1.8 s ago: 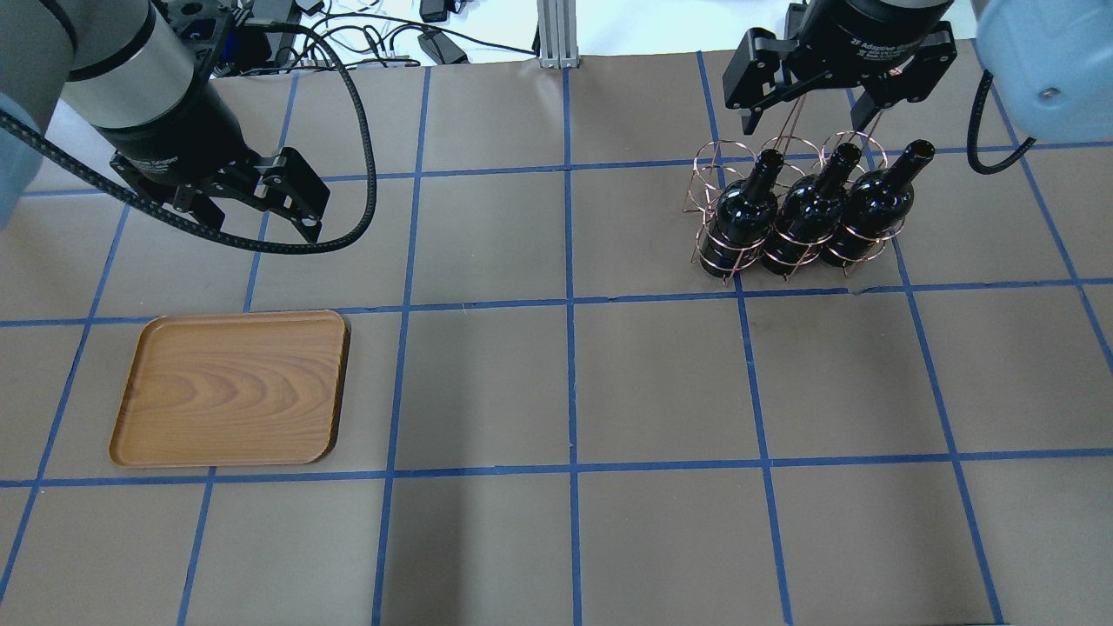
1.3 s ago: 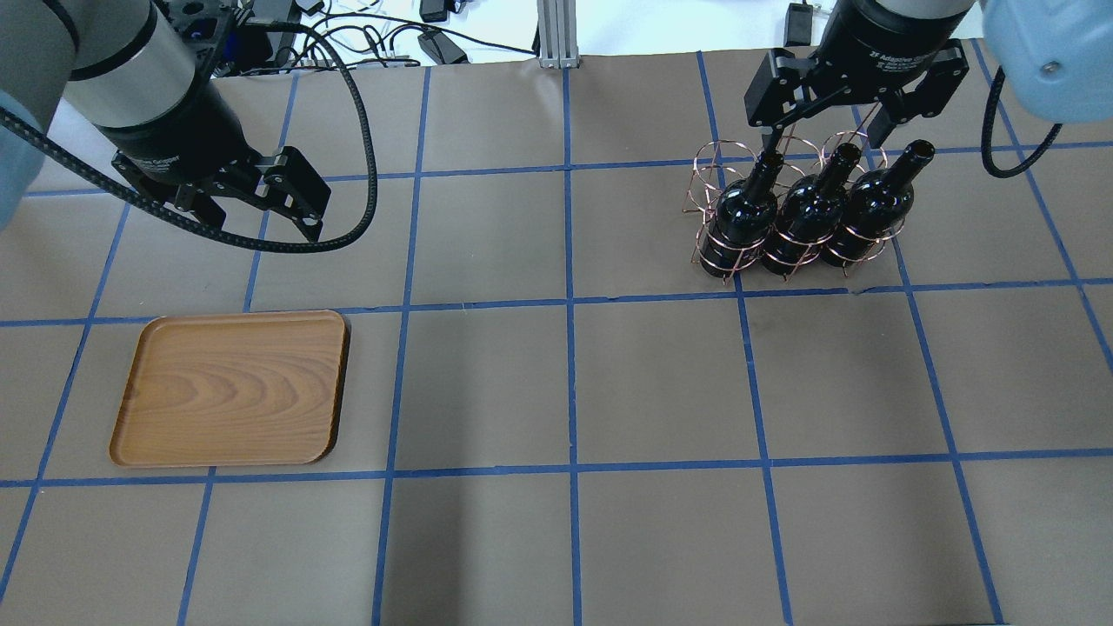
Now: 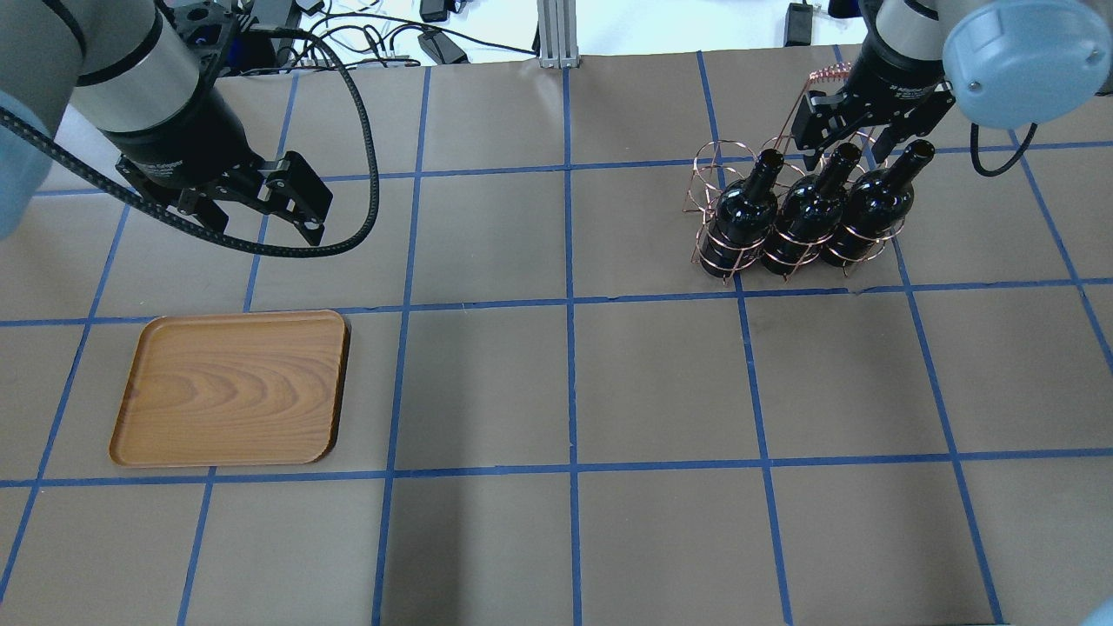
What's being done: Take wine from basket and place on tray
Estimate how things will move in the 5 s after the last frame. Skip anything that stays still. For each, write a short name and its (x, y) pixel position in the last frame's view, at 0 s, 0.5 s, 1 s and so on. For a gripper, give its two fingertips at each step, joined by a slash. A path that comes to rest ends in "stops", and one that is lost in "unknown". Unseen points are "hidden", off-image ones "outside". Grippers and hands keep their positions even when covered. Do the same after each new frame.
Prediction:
dark wine bottle: (810, 209) (810, 209) (810, 209) (810, 209) (819, 186) (826, 203) (818, 230) (701, 254) (583, 277) (469, 299) (446, 294)
robot's left gripper: (225, 230)/(314, 239) (226, 231)/(314, 239) (226, 232)/(314, 240) (229, 240)/(317, 248) (230, 241)/(317, 249) (228, 241)/(316, 249) (225, 239)/(313, 247) (166, 233)/(256, 232) (95, 236)/(182, 236) (75, 240)/(161, 242) (63, 244)/(151, 247)
robot's right gripper: (813, 162)/(877, 155) (809, 163)/(869, 157) (815, 171)/(859, 167) (822, 172)/(848, 169) (832, 144)/(859, 141) (877, 89)/(911, 84) (839, 174)/(873, 172) (683, 239)/(715, 242) (545, 271)/(573, 279) (455, 266)/(481, 277) (422, 246)/(446, 259)

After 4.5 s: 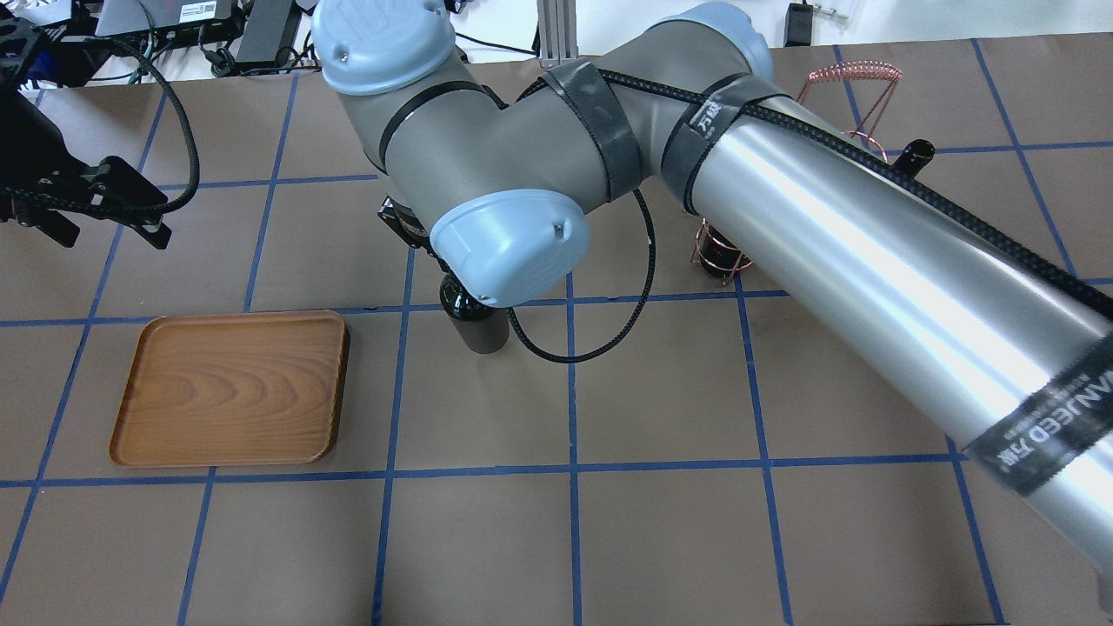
dark wine bottle: (470, 299) (447, 294) (424, 289) (405, 288) (405, 300) stops
robot's left gripper: (75, 240)/(161, 242) (63, 244)/(152, 247) (60, 246)/(149, 250) (60, 244)/(149, 248) (59, 244)/(148, 248) (59, 243)/(147, 247) (68, 242)/(156, 244) (153, 227)/(243, 227) (273, 231)/(360, 232) (325, 239)/(403, 238) (348, 269)/(417, 269)
robot's right gripper: (456, 267)/(482, 277) (423, 247)/(447, 260) (395, 234)/(418, 248) (390, 254)/(414, 267) (388, 262)/(413, 275) (364, 247)/(429, 280) (382, 219)/(456, 254) (501, 200)/(591, 214) (656, 156)/(758, 153) (742, 135)/(847, 122) (774, 129)/(879, 116)

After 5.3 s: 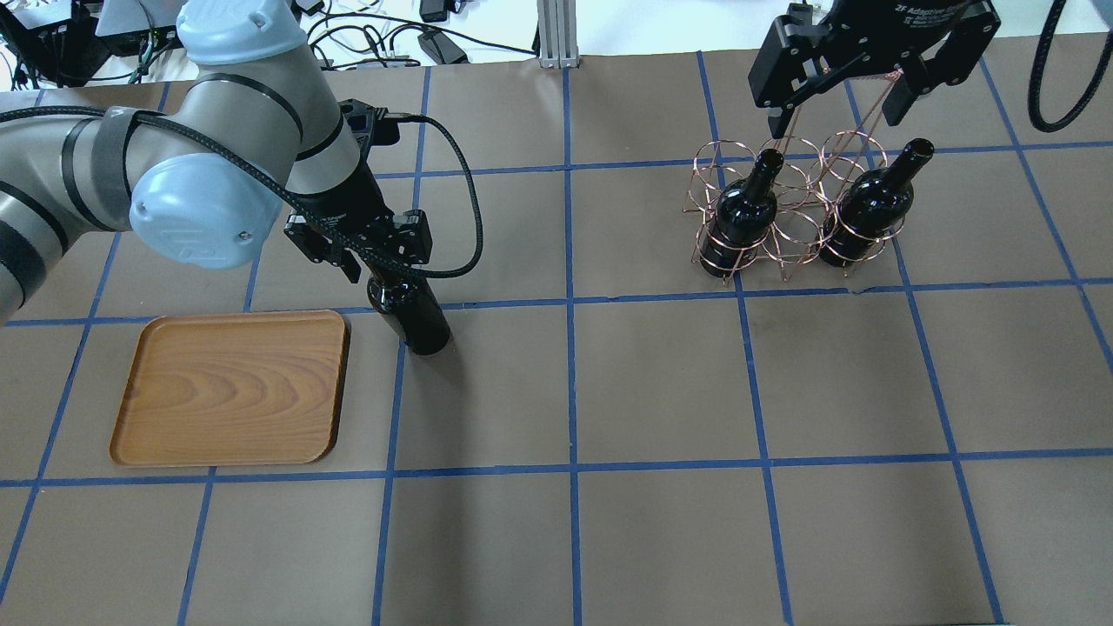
dark wine bottle: (405, 301) (405, 301) (405, 301) (405, 301) (405, 301) (405, 301) (405, 301) (405, 301) (403, 299) (401, 296) (329, 282)
robot's left gripper: (357, 277)/(412, 278) (359, 282)/(412, 283) (380, 291)/(389, 291) (380, 291)/(384, 291) (347, 289)/(407, 289) (338, 267)/(411, 265) (350, 270)/(402, 269) (354, 272)/(404, 271) (363, 274)/(398, 273) (365, 274)/(392, 274) (304, 236)/(332, 237)

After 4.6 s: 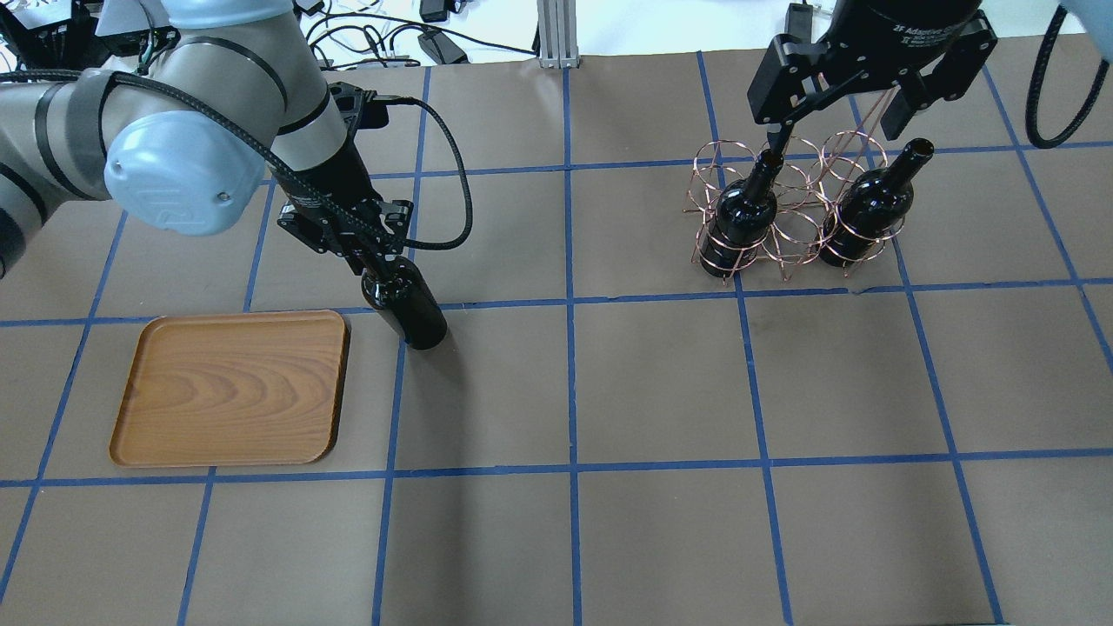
dark wine bottle: (400, 296) (306, 278) (217, 285) (189, 319) (186, 333) (187, 340) (185, 348) stops
robot's left gripper: (361, 270)/(387, 270) (271, 227)/(299, 229) (151, 244)/(178, 248) (119, 289)/(143, 293) (124, 298)/(148, 301) (119, 301)/(142, 305) (120, 303)/(144, 307) (102, 298)/(153, 305) (67, 279)/(144, 287) (60, 250)/(155, 242) (173, 218)/(268, 220)

